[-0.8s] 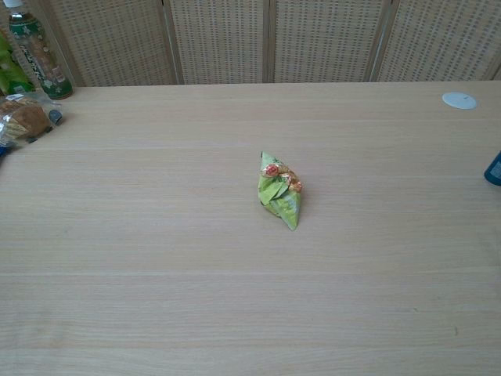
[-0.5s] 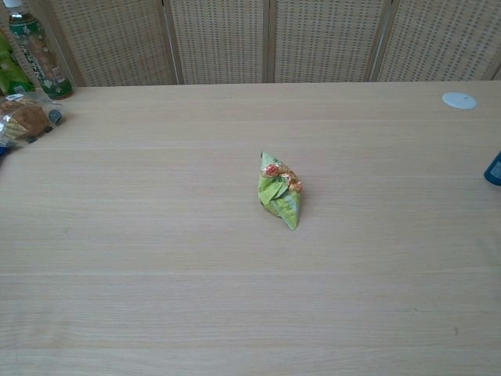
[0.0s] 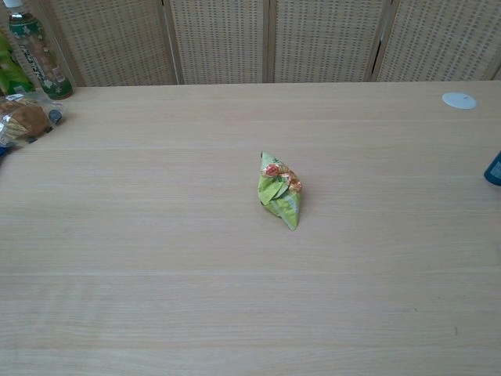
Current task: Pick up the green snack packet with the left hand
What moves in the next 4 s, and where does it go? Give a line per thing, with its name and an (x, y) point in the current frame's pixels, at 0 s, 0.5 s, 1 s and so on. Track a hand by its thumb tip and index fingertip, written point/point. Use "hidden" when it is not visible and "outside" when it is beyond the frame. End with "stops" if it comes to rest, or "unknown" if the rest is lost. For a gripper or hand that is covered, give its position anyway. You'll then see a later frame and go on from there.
green snack packet: (280, 190) (280, 190) (280, 190) (280, 190) (280, 190) (282, 189) (278, 178) (246, 99) (207, 2)
robot hand: outside (0, 161)/(33, 71) (106, 171)/(154, 93) (195, 183)/(240, 116) (253, 199)/(292, 142) (275, 209)/(304, 166) (279, 195)/(292, 164) (247, 108)/(257, 90) (205, 6)/(219, 0)

